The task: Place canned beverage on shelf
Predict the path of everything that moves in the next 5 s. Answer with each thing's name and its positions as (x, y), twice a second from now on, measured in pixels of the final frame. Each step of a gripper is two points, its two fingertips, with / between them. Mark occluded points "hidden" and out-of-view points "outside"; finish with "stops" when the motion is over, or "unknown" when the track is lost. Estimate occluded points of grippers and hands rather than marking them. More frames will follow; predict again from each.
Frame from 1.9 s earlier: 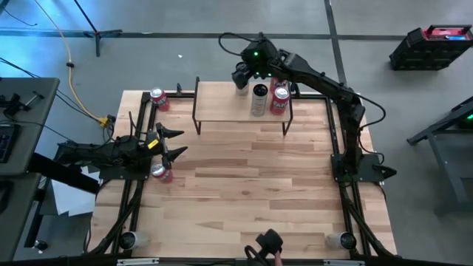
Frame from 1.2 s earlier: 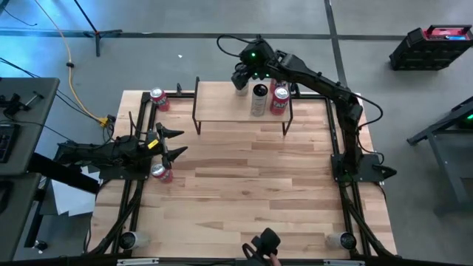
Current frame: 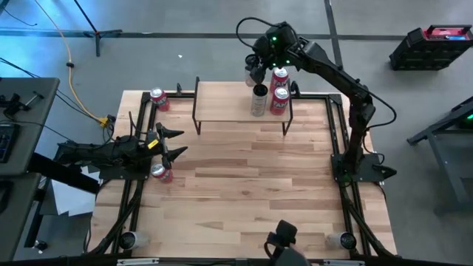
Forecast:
robot's right gripper: (246, 67)/(252, 57) (251, 64)/(256, 54) (252, 66)/(257, 57) (248, 69)/(252, 59) (250, 71)/(255, 61) (253, 73)/(259, 64) (251, 73)/(257, 64) (249, 67)/(255, 57) (249, 69)/(255, 59) (251, 68)/(257, 59) (253, 71)/(260, 62)

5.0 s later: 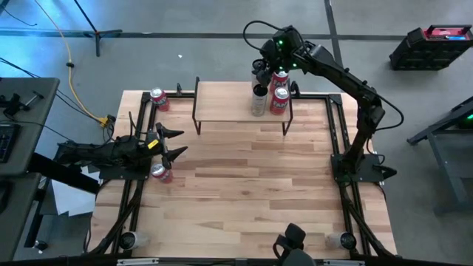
robot's right gripper: (253, 71)/(260, 62) (253, 72)/(259, 63) (252, 74)/(259, 65) (253, 73)/(259, 64) (251, 74)/(258, 65) (251, 76)/(259, 66) (252, 75)/(260, 65) (251, 71)/(259, 61) (256, 70)/(264, 57) (275, 113)/(282, 97) (278, 179)/(281, 163)

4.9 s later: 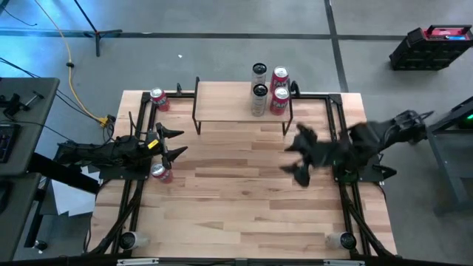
robot's left gripper: (184, 133)/(188, 147) (184, 132)/(185, 144) (185, 135)/(186, 147) (178, 144)/(183, 157) (149, 157)/(156, 169) (157, 156)/(164, 168) (157, 158)/(165, 171) (156, 164)/(162, 178) (157, 167)/(164, 182) (160, 168)/(163, 182) (160, 161)/(161, 175)
robot's right gripper: (280, 167)/(284, 151) (261, 198)/(263, 181) (232, 194)/(234, 177) (230, 169)/(234, 154) (230, 163)/(234, 149) (229, 164)/(233, 149) (229, 165)/(233, 151) (228, 166)/(232, 152) (229, 169)/(232, 154) (235, 150)/(238, 134) (250, 118)/(256, 99)

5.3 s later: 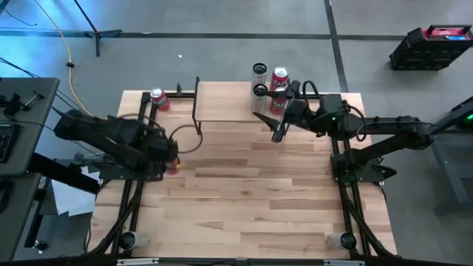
red soda can: (169, 163) (211, 126) (217, 118) (224, 111) (231, 104) (229, 104) (225, 103) stops
robot's left gripper: (166, 150)/(165, 165) (203, 113)/(205, 129) (225, 93)/(227, 108) (220, 87)/(223, 100) (225, 94)/(228, 107) (224, 93)/(228, 106) (217, 94)/(221, 107) (217, 93)/(221, 106) (218, 94)/(222, 107) (220, 93)/(224, 107) (221, 92)/(226, 106)
robot's right gripper: (254, 112)/(260, 93) (257, 108)/(264, 91) (274, 99)/(283, 81) (274, 99)/(283, 84) (276, 95)/(287, 81) stops

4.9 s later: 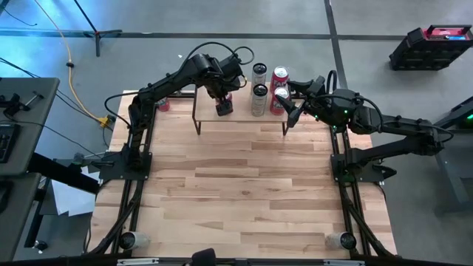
robot's left gripper: (221, 92)/(226, 106) (222, 91)/(227, 105) (222, 92)/(227, 106) (223, 89)/(227, 105) (222, 89)/(228, 105) (219, 86)/(224, 103) (210, 84)/(216, 102) (199, 99)/(205, 115) (209, 97)/(215, 111) (213, 98)/(220, 110) (218, 96)/(226, 106)

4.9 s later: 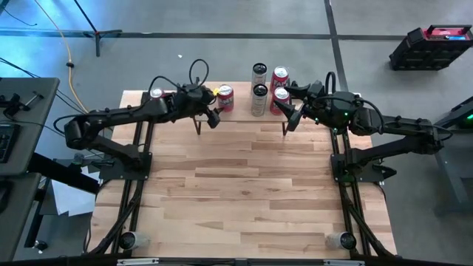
red soda can: (225, 98) (229, 95) (232, 91) (233, 88) (233, 86) (233, 85) (233, 85) (233, 85) (234, 86) stops
robot's left gripper: (217, 97)/(224, 107) (221, 94)/(229, 104) (225, 90)/(233, 99) (222, 84)/(232, 92) (225, 87)/(234, 95) (224, 84)/(234, 91) (213, 77)/(222, 85) (212, 68)/(219, 76) (220, 71)/(226, 79) (222, 77)/(228, 86) (222, 80)/(228, 90)

